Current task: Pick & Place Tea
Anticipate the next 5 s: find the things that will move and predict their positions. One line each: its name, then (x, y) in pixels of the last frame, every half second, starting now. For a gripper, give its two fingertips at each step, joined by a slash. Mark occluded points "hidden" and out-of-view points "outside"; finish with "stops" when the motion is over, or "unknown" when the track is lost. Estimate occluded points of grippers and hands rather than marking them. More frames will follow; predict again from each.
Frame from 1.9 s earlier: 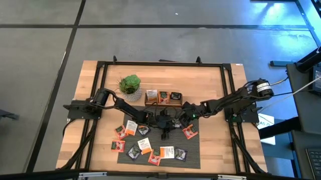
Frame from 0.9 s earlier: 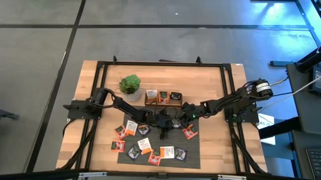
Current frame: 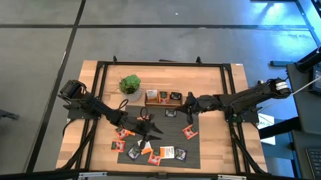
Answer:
dark purple tea bag: (171, 112) (174, 96) (176, 94) (176, 95) (175, 98) stops
robot's left gripper: (163, 134)/(162, 139) (161, 138)/(160, 143) (161, 139)/(159, 144) (161, 139)/(159, 144) (161, 138)/(160, 143) (164, 133)/(163, 138) (176, 136)/(175, 141) (185, 133)/(185, 137) (185, 129)/(185, 134) stops
robot's right gripper: (175, 109)/(175, 109) (177, 94)/(177, 94) (180, 92)/(180, 92) (180, 92)/(181, 92) (180, 92)/(181, 90) (177, 105)/(177, 102) (182, 121)/(182, 119) (193, 130)/(194, 129) (193, 130)/(195, 127) (195, 129)/(198, 125) (195, 130)/(199, 126)

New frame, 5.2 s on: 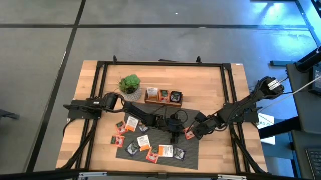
red tea bag: (190, 132) (190, 132) (190, 132) (189, 133) (188, 132) (178, 110) (162, 94) (163, 95) stops
robot's left gripper: (184, 129)/(184, 134) (183, 129)/(184, 134) (183, 129)/(184, 134) (183, 129)/(184, 134) (182, 129)/(182, 134) (167, 129)/(167, 134) (153, 133)/(152, 138) (151, 135)/(150, 140) (151, 134)/(150, 139) (149, 134)/(148, 140) (156, 146)/(154, 151)
robot's right gripper: (194, 133)/(198, 129) (193, 134)/(197, 131) (194, 134)/(196, 132) (196, 133)/(196, 133) (194, 132)/(194, 132) (183, 110)/(183, 110) (170, 96)/(170, 96) (169, 96)/(169, 95) (166, 96)/(167, 94) (166, 114)/(166, 111) (167, 138)/(166, 135)

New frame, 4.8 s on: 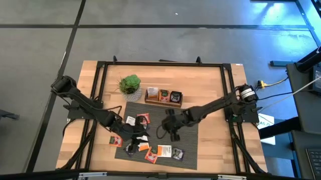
dark purple tea bag: (178, 154) (178, 154) (178, 154) (177, 154) (176, 154) (175, 154) hidden hidden hidden (170, 150) (170, 150)
robot's left gripper: (150, 137)/(149, 142) (161, 150)/(159, 155) (160, 153)/(159, 157) (159, 154)/(158, 158) (157, 154)/(156, 158) (157, 152)/(157, 156) stops
robot's right gripper: (164, 130)/(163, 127) (171, 144)/(171, 142) (172, 153)/(173, 151) (172, 153)/(173, 148) (170, 154)/(173, 147) (169, 159)/(172, 155) (166, 155)/(169, 151) (161, 150)/(163, 146) (164, 154)/(167, 150) (162, 149)/(165, 145) (161, 143)/(163, 138)

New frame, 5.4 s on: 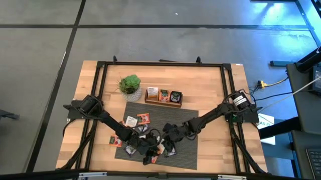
white and orange tea bag: (161, 147) (160, 145) (158, 117) (155, 92) (152, 92) stops
robot's left gripper: (158, 150)/(158, 155) (157, 154)/(156, 158) (153, 145)/(151, 150) (148, 133)/(148, 138) (149, 131)/(148, 136) (149, 131)/(148, 136) (149, 131)/(148, 136) (148, 131)/(147, 136) (158, 143)/(156, 148) (167, 154)/(164, 159) (164, 153)/(163, 157)
robot's right gripper: (162, 143)/(163, 140) (162, 141)/(162, 141) (162, 117)/(162, 117) (158, 90)/(158, 90) (155, 91)/(155, 91) (156, 92)/(156, 91) (155, 92)/(156, 87) (161, 124)/(161, 119) (170, 144)/(169, 139) (175, 151)/(176, 147) (175, 153)/(178, 148)

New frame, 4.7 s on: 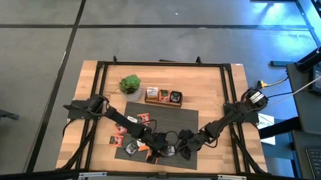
dark purple tea bag: (170, 150) (171, 151) (171, 151) (172, 143) (174, 133) (171, 122) (168, 118) (167, 119) (167, 120) (168, 124) (170, 127)
robot's left gripper: (166, 153)/(164, 158) (165, 153)/(163, 157) (166, 152)/(164, 156) (166, 153)/(165, 157) (165, 139)/(164, 143) (164, 126)/(163, 131) (162, 120)/(161, 126) (161, 119)/(161, 124) (161, 121)/(161, 121) (165, 124)/(165, 124) (166, 127)/(166, 128)
robot's right gripper: (177, 151)/(178, 147) (174, 153)/(177, 148) (174, 152)/(176, 149) (175, 150)/(175, 150) (180, 138)/(180, 138) (176, 122)/(176, 121) (170, 119)/(170, 119) (168, 118)/(168, 117) (168, 121)/(168, 119) (177, 125)/(178, 117) (173, 127)/(173, 120)

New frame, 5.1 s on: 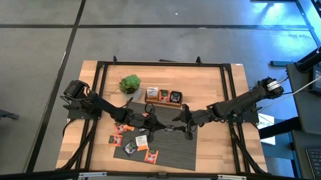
dark purple tea bag: (170, 128) (170, 128) (170, 128) (172, 121) (176, 103) (177, 97) stops
robot's left gripper: (166, 127)/(166, 127) (167, 127)/(167, 127) (167, 127)/(167, 127) (164, 127)/(164, 130) (160, 128)/(159, 132) stops
robot's right gripper: (173, 128)/(172, 121) (172, 129)/(171, 124) (170, 124)/(170, 124) (171, 121)/(171, 120) (181, 97)/(181, 97) (179, 95)/(179, 95) (178, 97)/(178, 97) (180, 94)/(180, 94) (179, 97)/(180, 96) (178, 99)/(181, 94) (189, 127)/(189, 122)

